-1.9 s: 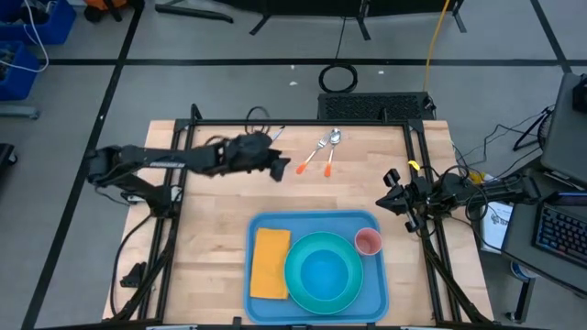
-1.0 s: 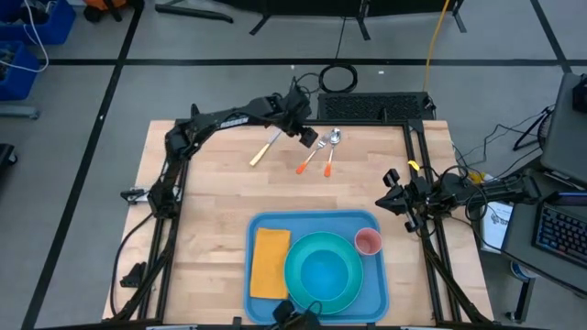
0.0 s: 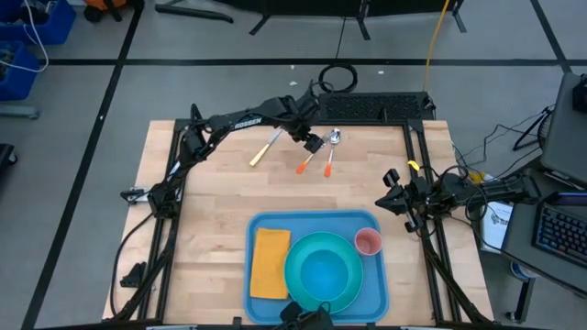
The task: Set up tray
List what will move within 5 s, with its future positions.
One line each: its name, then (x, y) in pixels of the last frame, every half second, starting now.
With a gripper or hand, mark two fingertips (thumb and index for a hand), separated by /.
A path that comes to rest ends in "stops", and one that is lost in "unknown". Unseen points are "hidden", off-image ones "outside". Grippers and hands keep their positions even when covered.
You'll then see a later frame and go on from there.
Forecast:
hand on the left: outside outside outside outside (270, 327)/(267, 318) outside (290, 318)/(266, 310) outside outside outside outside
robot's left gripper: (305, 139)/(314, 147) (304, 149)/(312, 156) (302, 147)/(311, 154) (296, 149)/(303, 158) (291, 138)/(294, 150) (305, 137)/(308, 147) (302, 135)/(302, 135) (303, 141)/(303, 141) (316, 133)/(316, 133) (320, 144)/(320, 144) (318, 149)/(318, 149)

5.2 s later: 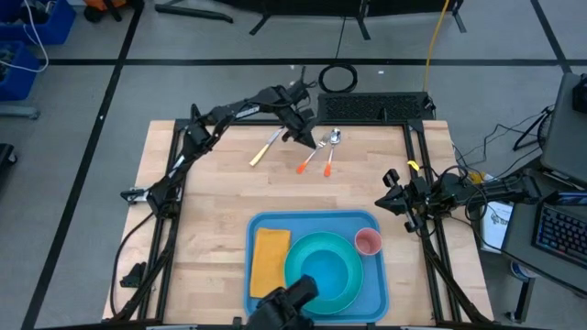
robot's left gripper: (314, 149)/(314, 149) (315, 140)/(315, 140) (324, 154)/(324, 154) (296, 166)/(296, 166) (294, 176)/(294, 176) (295, 176)/(295, 176) (297, 185)/(297, 186) (297, 186)/(297, 186) (297, 192)/(297, 192) stops
robot's right gripper: (372, 206)/(372, 206) (373, 206)/(373, 206) (375, 204)/(375, 204) (398, 174)/(398, 174) (383, 177)/(383, 177) (349, 184)/(349, 184) (338, 163)/(338, 163) (328, 141)/(328, 141) (336, 101)/(336, 101) (318, 133)/(318, 133) (323, 143)/(323, 141)

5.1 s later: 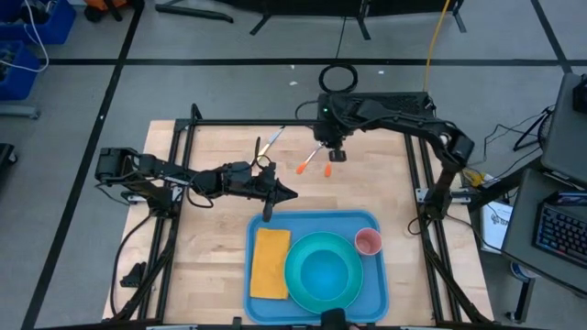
robot's right gripper: (322, 144)/(322, 141) (320, 155)/(319, 149) (319, 153)/(317, 147) (304, 148)/(304, 142) (307, 154)/(305, 147) (312, 159)/(309, 148) (313, 161)/(311, 151) (314, 161)/(311, 152) (313, 160)/(311, 151) (314, 161)/(312, 153) (315, 158)/(314, 156)

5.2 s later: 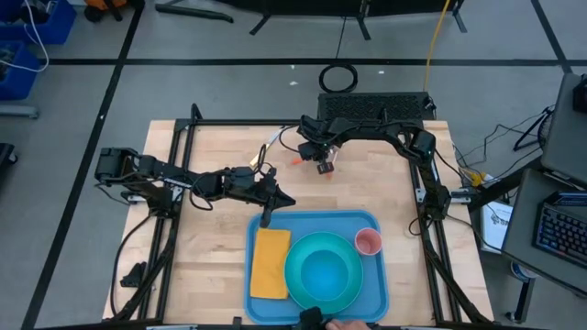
robot's right gripper: (315, 156)/(315, 156) (313, 156)/(313, 156) (310, 154)/(310, 153) (314, 155)/(314, 152) (315, 159)/(313, 150) (312, 154)/(312, 147) (307, 147)/(307, 141) (313, 155)/(313, 151) (318, 157)/(318, 153) (318, 159)/(318, 152) (319, 158)/(318, 157)

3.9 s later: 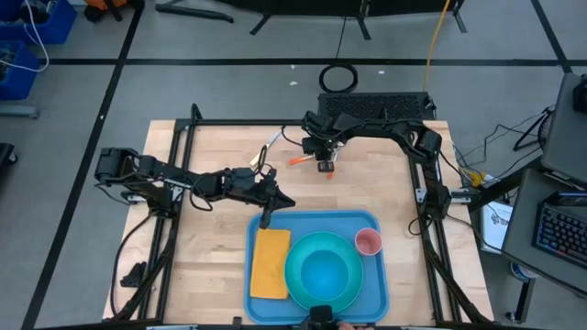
orange-handled fork: (313, 155) (313, 155) (313, 156) (313, 156) (311, 152) (309, 150) (317, 152) (324, 169) (322, 183) (318, 187) (315, 190)
robot's left gripper: (295, 203)/(295, 204) (295, 203)/(295, 204) (295, 203)/(294, 204) (295, 203)/(294, 204) (295, 203)/(295, 204) (295, 202)/(295, 204) (290, 203)/(290, 205) (287, 200)/(290, 210) (288, 208)/(288, 220) stops
robot's right gripper: (317, 157)/(317, 154) (318, 160)/(317, 153) (319, 158)/(318, 155) (317, 156)/(317, 156) (313, 155)/(313, 155) (311, 150)/(311, 150) (320, 153)/(320, 153) (325, 169)/(325, 169) (323, 178)/(323, 178) (318, 186)/(318, 185) (314, 190)/(314, 190)

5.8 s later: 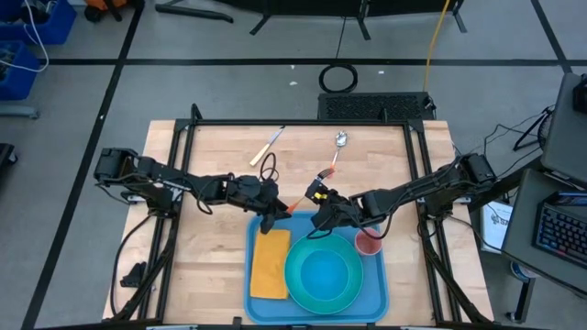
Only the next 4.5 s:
orange-handled fork: (310, 191) (309, 191) (308, 193) (309, 195) (311, 196) (313, 197) (312, 195) (311, 188) (308, 184) (296, 192)
robot's left gripper: (290, 210)/(291, 216) (289, 211)/(290, 215) (288, 210)/(289, 211) (289, 210)/(289, 210) (291, 211)/(291, 211) (292, 212)/(292, 212) (292, 210)/(292, 211) (291, 202)/(291, 202) (290, 201)/(290, 202) (284, 216)/(284, 216)
robot's right gripper: (309, 188)/(309, 188) (308, 189)/(308, 189) (308, 194)/(308, 194) (307, 194)/(307, 193) (308, 193)/(306, 191) (310, 195)/(304, 188) (307, 196)/(300, 188) (310, 194)/(304, 185) (318, 190)/(317, 180) (335, 194)/(339, 178)

